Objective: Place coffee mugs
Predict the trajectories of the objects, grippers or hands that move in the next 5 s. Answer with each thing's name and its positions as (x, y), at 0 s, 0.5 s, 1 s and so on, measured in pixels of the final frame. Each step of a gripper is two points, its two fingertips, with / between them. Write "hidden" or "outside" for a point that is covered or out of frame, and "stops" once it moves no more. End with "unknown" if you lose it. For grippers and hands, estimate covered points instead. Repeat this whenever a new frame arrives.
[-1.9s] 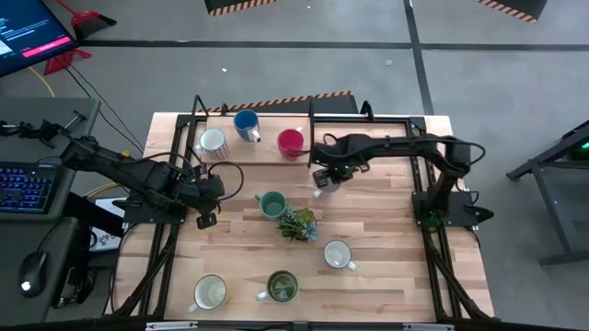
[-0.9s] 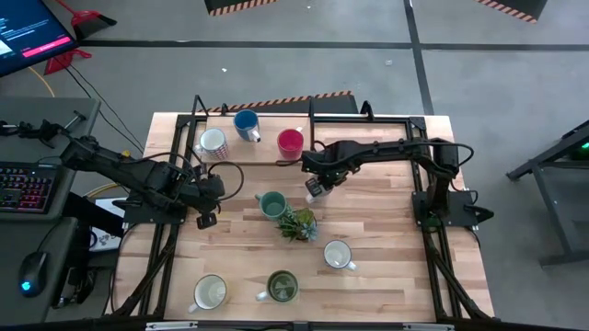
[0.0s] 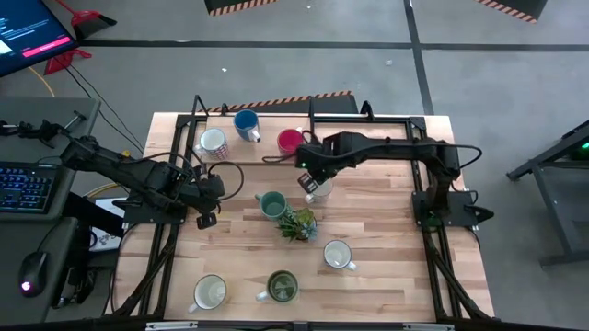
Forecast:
robot's left gripper: (219, 197)/(220, 202) (219, 197)/(220, 202) (219, 197)/(220, 202) (219, 198)/(220, 203) (217, 222)/(216, 227) (209, 253)/(208, 258) (209, 281)/(209, 287) (201, 274)/(201, 277) (197, 276)/(200, 285) (204, 273)/(207, 283) (207, 272)/(210, 282)
robot's right gripper: (317, 175)/(322, 171) (327, 210)/(329, 204) (345, 237)/(347, 230) (363, 220)/(366, 215) (365, 225)/(366, 221) (367, 223)/(369, 218) (375, 224)/(377, 219) stops

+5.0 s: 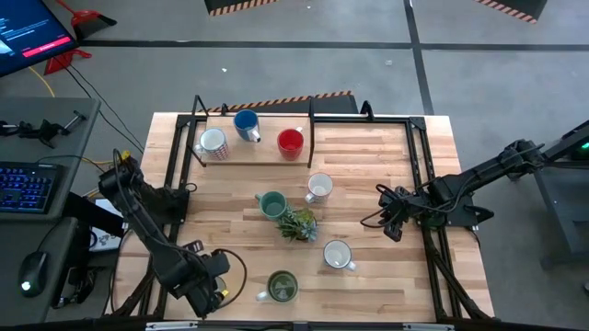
yellow mug with white handle: (210, 292) (210, 292) (210, 292) (211, 295) (212, 281) (222, 246) (233, 206) (240, 180) (245, 167) (243, 156) (242, 148)
robot's left gripper: (207, 272)/(210, 282) (216, 272)/(218, 282) (215, 273)/(218, 283) (214, 278)/(215, 279) (216, 272)/(216, 272) (219, 228)/(219, 229) (231, 191)/(231, 191) (235, 164)/(235, 164) (238, 155)/(238, 155) (233, 143)/(234, 143) (230, 138)/(230, 138)

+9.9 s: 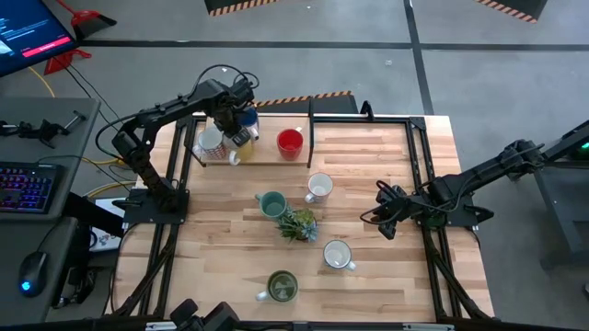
robot's left gripper: (229, 132)/(231, 134) (230, 133)/(233, 136) (228, 132)/(233, 137) (224, 120)/(230, 125) (227, 134)/(232, 139) (210, 171)/(213, 178) (215, 198)/(217, 205) (236, 212)/(237, 220) (241, 211)/(241, 219) stops
robot's right gripper: (371, 219)/(373, 214) (371, 219)/(373, 214) (371, 219)/(373, 214) (371, 219)/(373, 214) (372, 218)/(374, 213) (372, 218)/(374, 213) (373, 218)/(374, 213) (372, 216)/(374, 211) (366, 207)/(369, 202) (353, 192)/(355, 187) (348, 179)/(350, 175)

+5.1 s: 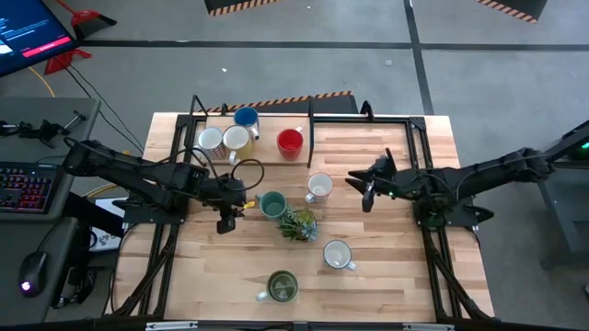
robot's right gripper: (345, 179)/(348, 174) (337, 175)/(339, 169) (335, 173)/(338, 168) (333, 169)/(339, 159) (328, 173)/(335, 162) (321, 179)/(328, 170) (317, 184)/(324, 174) (316, 183)/(323, 173) (316, 183)/(323, 173) (319, 183)/(325, 175) (320, 181)/(322, 178)

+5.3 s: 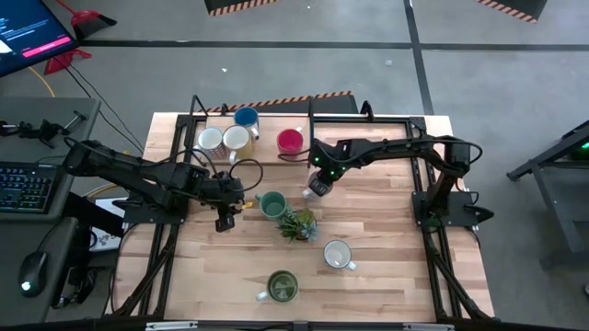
white mug with pink pattern: (318, 185) (311, 176) (293, 106) (288, 95) (284, 126) (291, 152) (299, 168) (303, 176) (304, 178) (301, 176) (299, 179)
robot's left gripper: (239, 204)/(240, 212) (239, 204)/(240, 212) (239, 204)/(240, 212) (239, 204)/(240, 212) (239, 204)/(240, 212) (239, 204)/(240, 212) (239, 204)/(240, 212) (239, 204)/(239, 212) (224, 204)/(225, 212) (210, 213)/(211, 222) (210, 216)/(210, 225)
robot's right gripper: (320, 181)/(320, 181) (311, 164)/(311, 164) (304, 97)/(304, 97) (294, 87)/(294, 87) (287, 116)/(287, 116) (297, 144)/(297, 144) (305, 159)/(305, 159) (314, 170)/(314, 170) (315, 170)/(315, 170) (311, 172)/(311, 172) (309, 177)/(309, 177)

